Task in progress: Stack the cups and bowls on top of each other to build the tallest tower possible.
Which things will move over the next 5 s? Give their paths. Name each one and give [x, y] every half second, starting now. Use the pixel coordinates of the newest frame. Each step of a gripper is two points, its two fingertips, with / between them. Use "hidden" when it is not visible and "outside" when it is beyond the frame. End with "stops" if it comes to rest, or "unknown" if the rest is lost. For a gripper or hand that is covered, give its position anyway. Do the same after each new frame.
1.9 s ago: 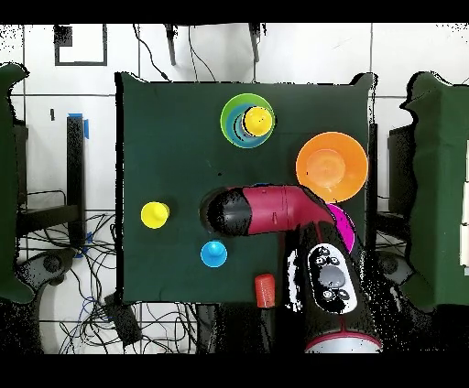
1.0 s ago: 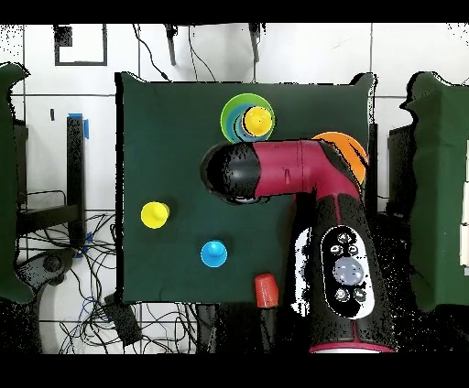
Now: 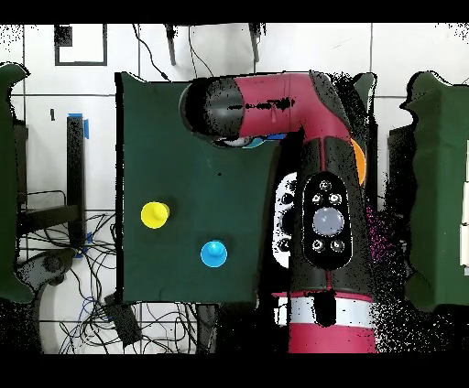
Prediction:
dark blue bowl: [272, 118] [265, 112] [263, 112] [265, 116] [266, 118] [268, 119] [268, 118] [270, 114] [271, 108] [270, 98] [263, 91]
gripper: [254, 114]/[254, 114] [247, 108]/[247, 108] [248, 110]/[248, 110] [249, 115]/[249, 115] [251, 118]/[251, 118] [254, 116]/[254, 116] [255, 115]/[255, 115] [254, 112]/[254, 112] [254, 104]/[254, 104] [253, 94]/[253, 94] [244, 87]/[244, 87]

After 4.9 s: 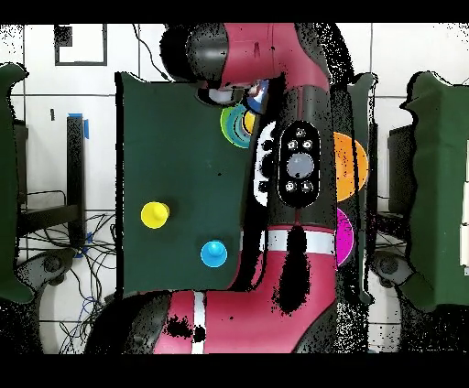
gripper: [248, 88]/[248, 88] [240, 88]/[240, 88] [246, 91]/[246, 91] [255, 98]/[255, 98] [256, 115]/[256, 115] [251, 124]/[251, 124] [251, 130]/[251, 130] [251, 131]/[251, 131] [252, 125]/[252, 125] stops

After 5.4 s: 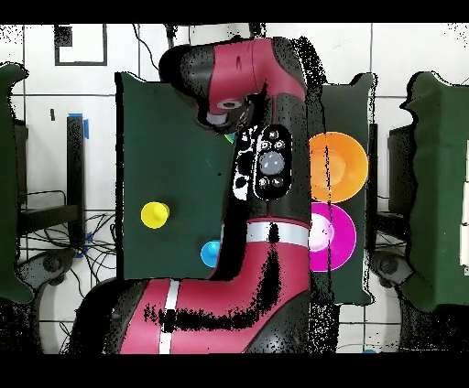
gripper: [250, 128]/[250, 128] [247, 121]/[247, 121] [246, 114]/[246, 114] [239, 112]/[247, 113] [235, 112]/[250, 114] [236, 113]/[251, 115] [229, 123]/[244, 125] [216, 119]/[233, 122] [199, 124]/[215, 127] [184, 138]/[200, 141] [180, 165]/[195, 167]

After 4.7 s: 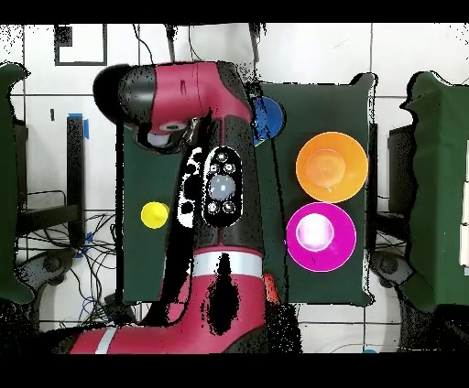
light blue cup: hidden hidden hidden hidden [214, 253] hidden hidden hidden [214, 253] [223, 256] [231, 259]
gripper: [182, 142]/[198, 144] [180, 169]/[196, 171] [183, 199]/[198, 201] [189, 207]/[204, 209] [196, 218]/[210, 220] [205, 242]/[220, 244] [204, 246]/[218, 248] [195, 245]/[208, 246] [200, 253]/[213, 254] [216, 258]/[216, 258] [221, 260]/[221, 260]

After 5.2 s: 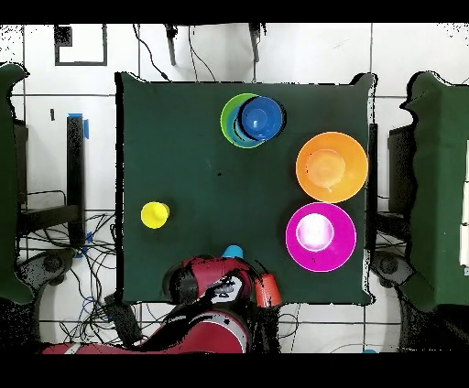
light blue cup: [232, 259] [232, 259] [232, 259] [232, 259] [232, 259] [231, 255] [232, 239] [235, 226] hidden hidden [251, 199]
gripper: [221, 260]/[221, 260] [221, 260]/[221, 260] [221, 259]/[221, 259] [221, 259]/[221, 259] [221, 258]/[221, 258] [220, 255]/[220, 255] [220, 241]/[220, 241] [223, 226]/[223, 226] [227, 215]/[227, 215] [229, 207]/[229, 207] [236, 190]/[236, 190]

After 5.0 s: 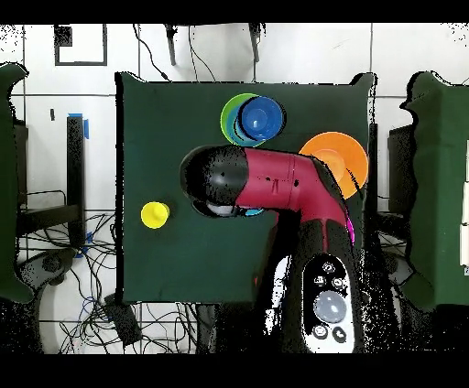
light blue cup: [251, 199] [265, 176] [280, 153] [281, 140] [270, 134] [261, 141] [263, 139] [264, 138] [263, 143] [259, 152] [259, 157]
gripper: [236, 190]/[236, 190] [248, 166]/[248, 166] [263, 144]/[263, 144] [265, 132]/[265, 132] [255, 126]/[255, 126] [247, 134]/[247, 134] [249, 133]/[249, 133] [250, 131]/[250, 131] [249, 136]/[249, 136] [246, 147]/[246, 147] [246, 153]/[246, 153]

